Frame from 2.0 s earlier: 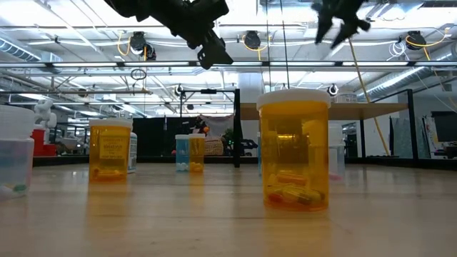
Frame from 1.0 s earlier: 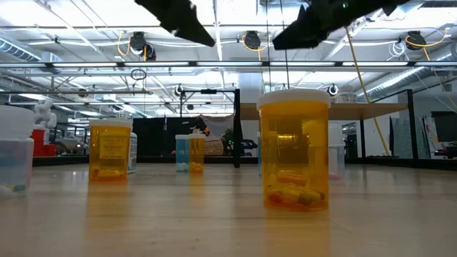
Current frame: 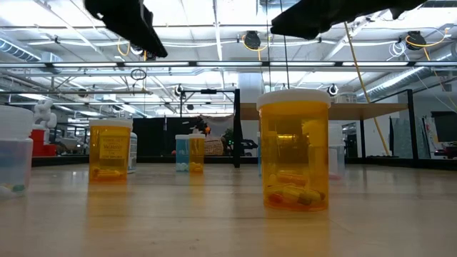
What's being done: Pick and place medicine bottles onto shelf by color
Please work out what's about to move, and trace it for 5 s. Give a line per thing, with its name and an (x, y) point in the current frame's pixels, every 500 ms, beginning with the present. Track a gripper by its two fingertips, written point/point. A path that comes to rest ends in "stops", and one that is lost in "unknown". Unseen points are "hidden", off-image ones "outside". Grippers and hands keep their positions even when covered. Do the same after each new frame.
white melatonin bottle: (119, 147) (119, 147) (119, 147) (119, 147) (119, 147) (127, 132) (146, 97) (169, 64) (179, 68) (196, 72) (210, 80)
robot's left gripper: (167, 57)/(164, 58) (152, 54)/(146, 51) (124, 92)/(113, 89) (121, 125)/(110, 124) (128, 138)/(118, 137) (132, 147)/(125, 148) (157, 101)/(154, 102) (176, 51)/(178, 55) (183, 62)/(185, 70) (202, 69)/(204, 79) (215, 72)/(219, 77)
robot's right gripper: (271, 22)/(271, 31) (272, 17)/(271, 28) (272, 17)/(271, 28) (272, 16)/(271, 27) (272, 14)/(270, 25) (272, 15)/(271, 25) (270, 22)/(273, 31) (270, 23)/(279, 36) (237, 38)/(247, 51) (218, 62)/(229, 68) (218, 57)/(226, 57)

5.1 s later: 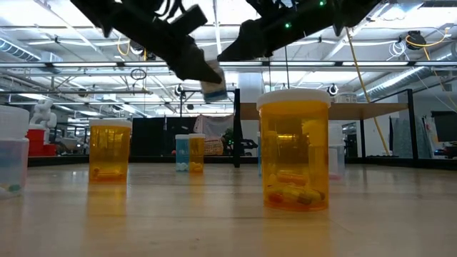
white melatonin bottle: (212, 81) (226, 92) (230, 95) (228, 98) (228, 108) (229, 119) (230, 131) (191, 89) (188, 110) (195, 138) (192, 145)
robot's left gripper: (218, 77)/(222, 81) (233, 88)/(237, 93) (236, 88)/(239, 92) (234, 97)/(237, 99) (238, 121)/(242, 123) (239, 131)/(243, 136) (236, 125)/(239, 128) (194, 90)/(194, 87) (197, 112)/(193, 111) (207, 139)/(203, 141) (207, 140)/(202, 142)
robot's right gripper: (218, 59)/(226, 58) (219, 70)/(224, 70) (222, 75)/(225, 76) (228, 87)/(230, 87) (243, 75)/(244, 77) (252, 84)/(252, 85) (251, 84)/(251, 86) (252, 85)/(252, 87) (244, 70)/(246, 77) (241, 59)/(243, 67) (242, 61)/(244, 68)

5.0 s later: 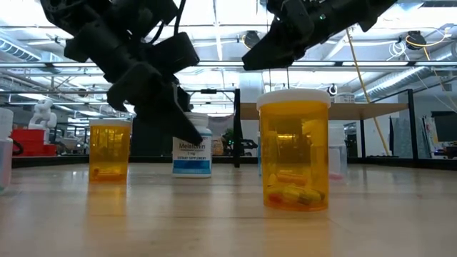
robot's left gripper: (207, 140)/(202, 142) (190, 136)/(184, 135) (191, 134)/(188, 132) (193, 116)/(184, 114) (186, 105)/(170, 111) (192, 105)/(180, 108) (188, 100)/(177, 101) (175, 116)/(172, 116) (179, 123)/(178, 123) (177, 114)/(175, 114) (168, 103)/(166, 102)
robot's right gripper: (242, 61)/(244, 68) (241, 57)/(243, 66) (241, 57)/(244, 66) (241, 57)/(244, 67) (244, 63)/(246, 72) (244, 63)/(246, 71) (244, 62)/(246, 72) (243, 61)/(246, 71) (244, 61)/(246, 71) (243, 59)/(246, 71) (236, 22)/(246, 43)

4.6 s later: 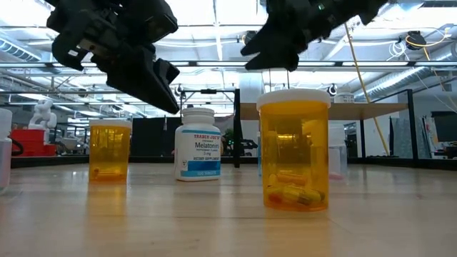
white melatonin bottle: (198, 145) (198, 145) (198, 145) (198, 145) (198, 145) (200, 135) (203, 122) (206, 109) (261, 48) (301, 20) (321, 28)
robot's left gripper: (178, 112)/(176, 112) (175, 104)/(173, 104) (158, 65)/(156, 65) (148, 57)/(148, 56) (157, 61)/(156, 61) (160, 58)/(159, 58) (162, 57)/(162, 57) (162, 57)/(162, 57) (162, 57)/(162, 57) (159, 54)/(159, 53) (157, 51)/(157, 50)
robot's right gripper: (241, 53)/(245, 67) (229, 17)/(240, 39) (187, 49)/(208, 68) (178, 50)/(211, 75) (178, 105)/(213, 122) (175, 135)/(210, 148) (185, 144)/(209, 151) (188, 106)/(208, 118) (250, 44)/(264, 51) (285, 14)/(296, 22) (317, 31)/(331, 33)

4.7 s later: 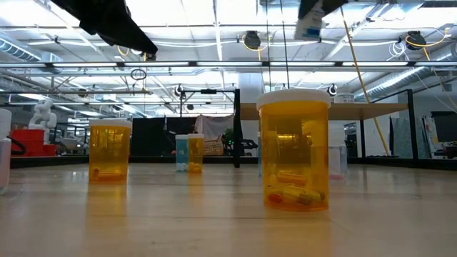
white melatonin bottle: (313, 16) (326, 35) (340, 54) (353, 72) (356, 83) (359, 86) (360, 88) stops
robot's right gripper: (300, 21)/(313, 26) (324, 37)/(338, 37) (334, 51)/(349, 51) (342, 74)/(357, 74) (346, 87)/(362, 87) (348, 92)/(365, 92) (348, 92)/(364, 93) (348, 92)/(367, 92) (347, 92)/(367, 91) (341, 89)/(361, 89) (326, 65)/(343, 67)

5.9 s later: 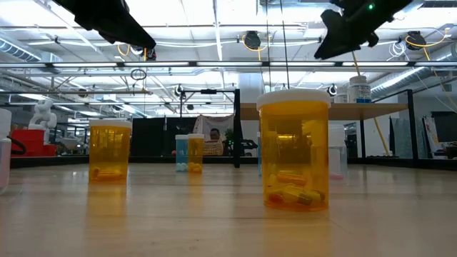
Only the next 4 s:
robot's left gripper: (156, 47)/(156, 46) (163, 54)/(162, 53) (163, 60)/(163, 59) (165, 58)/(164, 58) (168, 54)/(168, 53) stops
robot's right gripper: (315, 57)/(321, 58) (325, 89)/(328, 88) (323, 83)/(325, 83) (321, 83)/(321, 83) (326, 86)/(326, 86) (329, 88)/(329, 88) (331, 88)/(331, 88) (334, 90)/(334, 90) (337, 90)/(337, 90)

